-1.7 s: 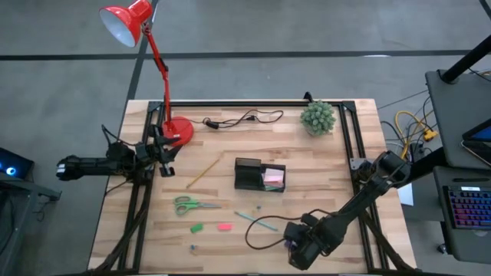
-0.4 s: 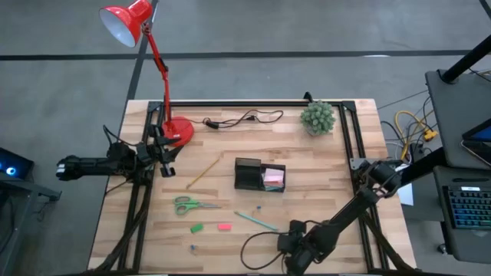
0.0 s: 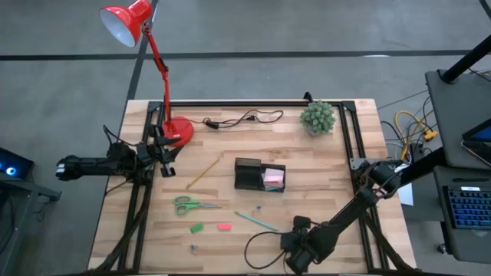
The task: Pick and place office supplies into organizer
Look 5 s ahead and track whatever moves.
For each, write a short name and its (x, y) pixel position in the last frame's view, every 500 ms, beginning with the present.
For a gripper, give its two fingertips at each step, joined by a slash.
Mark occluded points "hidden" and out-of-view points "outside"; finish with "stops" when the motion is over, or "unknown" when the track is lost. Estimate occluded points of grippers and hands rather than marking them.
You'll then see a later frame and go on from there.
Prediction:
robot's right gripper: (292, 250)/(293, 239) (292, 248)/(292, 241) (291, 245)/(291, 243) (290, 245)/(290, 243) (285, 238)/(285, 236) (270, 214)/(270, 211) (252, 190)/(252, 187) (248, 183)/(248, 180) (248, 181)/(248, 179) stops

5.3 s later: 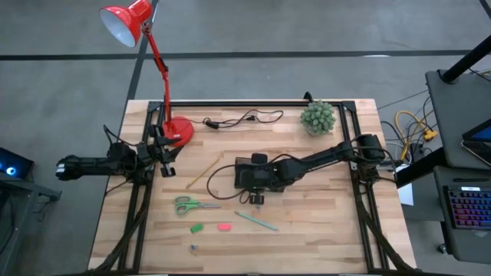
robot's right gripper: (246, 182)/(247, 175) (239, 193)/(239, 187) (253, 222)/(252, 211) (255, 228)/(258, 217) (259, 228)/(261, 219) (263, 226)/(264, 219) (265, 225)/(266, 223) (267, 225)/(267, 224) (268, 221)/(268, 220) (268, 219)/(268, 219) (267, 216)/(267, 216)

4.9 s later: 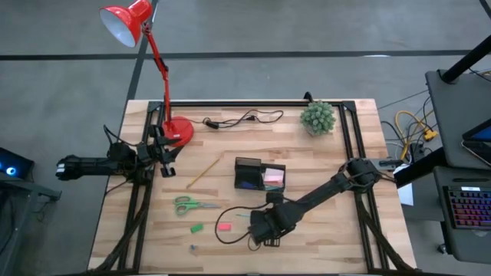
teal pencil: (259, 218) (259, 203) (260, 179) (265, 164) (286, 167) (311, 173) (328, 179) stops
robot's right gripper: (268, 218)/(268, 218) (263, 203)/(263, 203) (269, 179)/(269, 179) (281, 169)/(281, 169) (283, 165)/(283, 165) (272, 159)/(272, 159) (272, 158)/(272, 157) (294, 173)/(295, 162) (313, 184)/(314, 174) (313, 188)/(312, 180) (307, 184)/(307, 177)

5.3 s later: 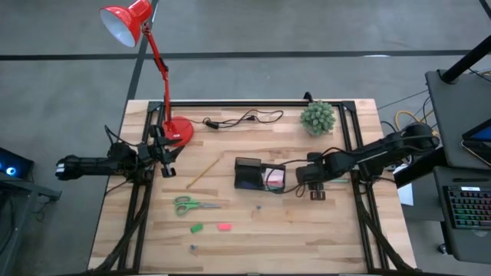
teal pencil: (329, 181) (329, 181) (329, 181) (328, 182) (327, 180) (323, 178) (314, 172) hidden hidden hidden hidden
robot's right gripper: (308, 184)/(308, 176) (310, 185)/(310, 178) (310, 183)/(310, 181) (310, 181)/(310, 181) (307, 180)/(307, 180) (305, 179)/(305, 179) (294, 174)/(294, 174) (282, 165)/(282, 165) (280, 164)/(280, 164) (269, 174)/(269, 166) (267, 178)/(267, 171)

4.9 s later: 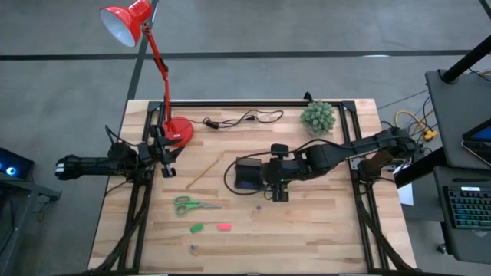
teal pencil: hidden hidden hidden hidden hidden hidden (281, 169) (282, 167) (275, 170) (260, 171) (253, 171)
robot's right gripper: (265, 179)/(265, 171) (285, 174)/(283, 166) (291, 168)/(290, 159) (293, 169)/(291, 161) (294, 167)/(293, 159) (294, 163)/(293, 160) (292, 160)/(292, 160) (296, 155)/(296, 155) (295, 155)/(295, 154) (275, 152)/(275, 151) (271, 149)/(271, 148)

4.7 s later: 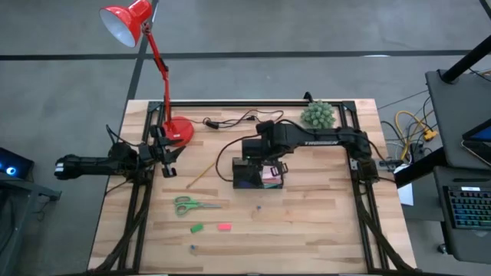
robot's right gripper: (270, 149)/(270, 149) (273, 150)/(272, 150) (272, 150)/(271, 149) (272, 151)/(271, 150) (268, 145)/(267, 143) (247, 170)/(246, 168) (252, 200)/(252, 197) (252, 215)/(252, 213) (255, 198)/(257, 196) (257, 202)/(262, 198) (253, 206)/(260, 202)

